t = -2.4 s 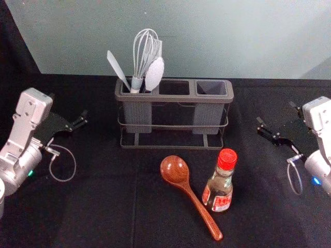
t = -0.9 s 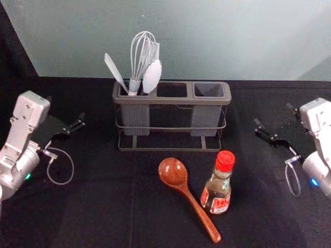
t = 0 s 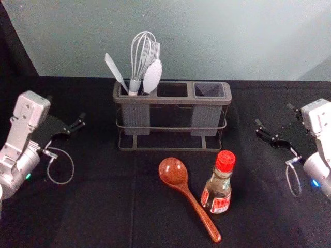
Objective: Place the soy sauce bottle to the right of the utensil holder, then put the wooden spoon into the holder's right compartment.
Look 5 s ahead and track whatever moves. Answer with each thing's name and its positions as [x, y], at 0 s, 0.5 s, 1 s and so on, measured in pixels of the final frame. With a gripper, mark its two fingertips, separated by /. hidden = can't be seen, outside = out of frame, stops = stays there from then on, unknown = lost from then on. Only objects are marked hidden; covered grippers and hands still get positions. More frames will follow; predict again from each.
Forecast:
soy sauce bottle with red cap: [218, 185] [218, 185] [218, 185] [218, 185] [218, 185] [218, 185] [218, 187] [222, 180] [234, 158] [250, 131] [248, 122]
right gripper: [257, 120]/[289, 105] [261, 139]/[293, 122] [262, 158]/[293, 139] [244, 176]/[271, 152] [219, 177]/[243, 152] [210, 172]/[231, 150] [210, 168]/[226, 152] [217, 160]/[230, 146] [230, 137]/[244, 125] [247, 107]/[262, 99] [246, 97]/[261, 91]

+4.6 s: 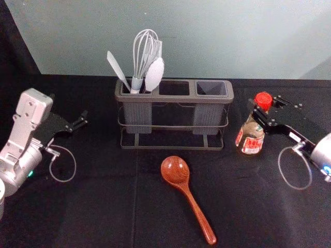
soy sauce bottle with red cap: [253, 126] [247, 120] [243, 125] stops
right gripper: [250, 101]/[265, 94] [245, 96]/[260, 90] [240, 97]/[256, 89] [237, 99]/[264, 87] [230, 124]/[261, 106] [211, 138]/[243, 120] [188, 149]/[220, 133] [179, 156]/[210, 140] [165, 165]/[197, 149] [156, 172]/[191, 156] [161, 170]/[196, 155]

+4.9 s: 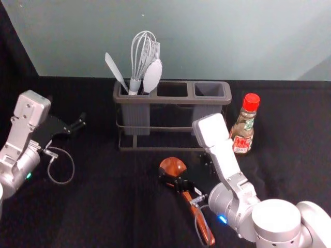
right gripper: [161, 170]/[196, 154] [162, 171]/[197, 156] [160, 178]/[193, 162] [159, 180]/[188, 164] [161, 181]/[188, 165] [160, 179]/[187, 164] [158, 178]/[187, 162] [155, 178]/[183, 162] [156, 179]/[182, 162] [157, 179]/[182, 163] [161, 173]/[187, 157]

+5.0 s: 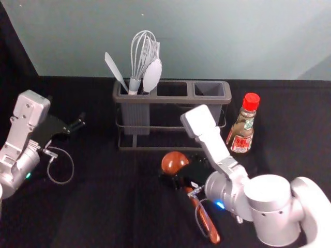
wooden spoon: [189, 190] [206, 175] [219, 158] [233, 143] [234, 143] [233, 128] [224, 87] [207, 50] [199, 33] [197, 44] [200, 66]
right gripper: [161, 173]/[187, 157] [174, 155]/[204, 138] [187, 140]/[220, 120] [204, 125]/[239, 101] [205, 125]/[239, 100] [204, 109]/[239, 85] [195, 69]/[230, 44] [180, 31]/[215, 8] [172, 13]/[207, 0] [172, 24]/[204, 4] [175, 43]/[206, 23]

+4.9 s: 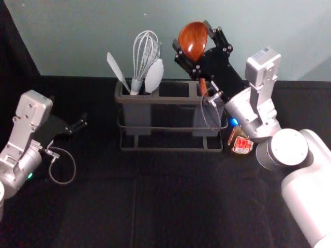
wooden spoon: [199, 63] [202, 77] [202, 88] [200, 89] stops
right gripper: [175, 41]/[205, 22] [175, 48]/[207, 28] [176, 52]/[209, 31] [203, 42]/[239, 23] [246, 39]/[285, 24] [262, 60]/[300, 46] [261, 91]/[296, 78] [263, 96]/[298, 84] [263, 97]/[298, 84] stops

